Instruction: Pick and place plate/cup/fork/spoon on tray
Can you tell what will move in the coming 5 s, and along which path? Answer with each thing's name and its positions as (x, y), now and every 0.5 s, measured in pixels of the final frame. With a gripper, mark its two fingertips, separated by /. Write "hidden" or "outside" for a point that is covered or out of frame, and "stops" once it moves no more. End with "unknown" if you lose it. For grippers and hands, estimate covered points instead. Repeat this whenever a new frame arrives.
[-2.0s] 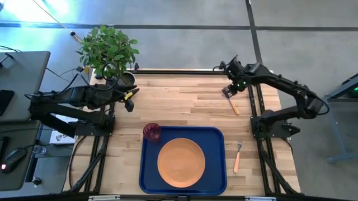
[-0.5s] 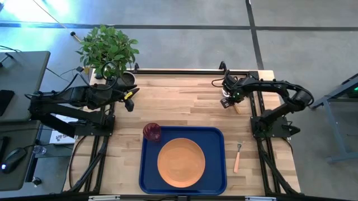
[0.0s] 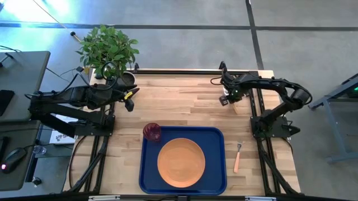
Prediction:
spoon with yellow-orange handle: (231, 102) (225, 104) (218, 126) (213, 140) hidden (210, 160) stops
robot's right gripper: (230, 102)/(231, 102) (223, 107)/(224, 107) (216, 127)/(217, 127) (211, 140)/(212, 140) (209, 152)/(210, 152) (209, 162)/(210, 162) (209, 164)/(210, 164) (209, 165)/(210, 165) (206, 166)/(211, 166) (216, 156)/(222, 156) (230, 149)/(236, 149)

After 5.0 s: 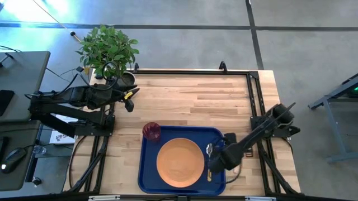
fork with pink handle: (238, 156) (238, 156) (238, 156) (238, 156) (238, 156) hidden (217, 155) (216, 159) stops
robot's right gripper: (230, 149)/(236, 149) (232, 151)/(238, 151) (235, 154)/(241, 154) (235, 155)/(239, 155) (238, 154)/(238, 154) (229, 152)/(230, 152) (217, 153)/(217, 153) (215, 158)/(215, 158) (216, 159)/(216, 159) stops

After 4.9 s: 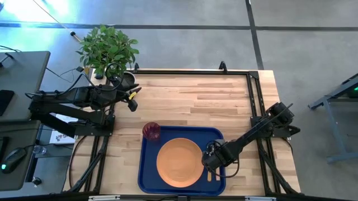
robot's left gripper: (139, 85)/(141, 87) (139, 85)/(141, 87) (141, 88)/(142, 90) (137, 109)/(136, 112) (135, 118)/(134, 120) (136, 121)/(135, 124) (138, 118)/(137, 121) stops
robot's right gripper: (216, 161)/(218, 161) (217, 160)/(219, 160) (213, 154)/(215, 155) (204, 131)/(206, 130) (205, 121)/(206, 121) (212, 115)/(213, 113) (241, 97)/(241, 94) (248, 95)/(248, 93) (248, 106)/(248, 103) (240, 115)/(240, 113) (229, 122)/(229, 120)

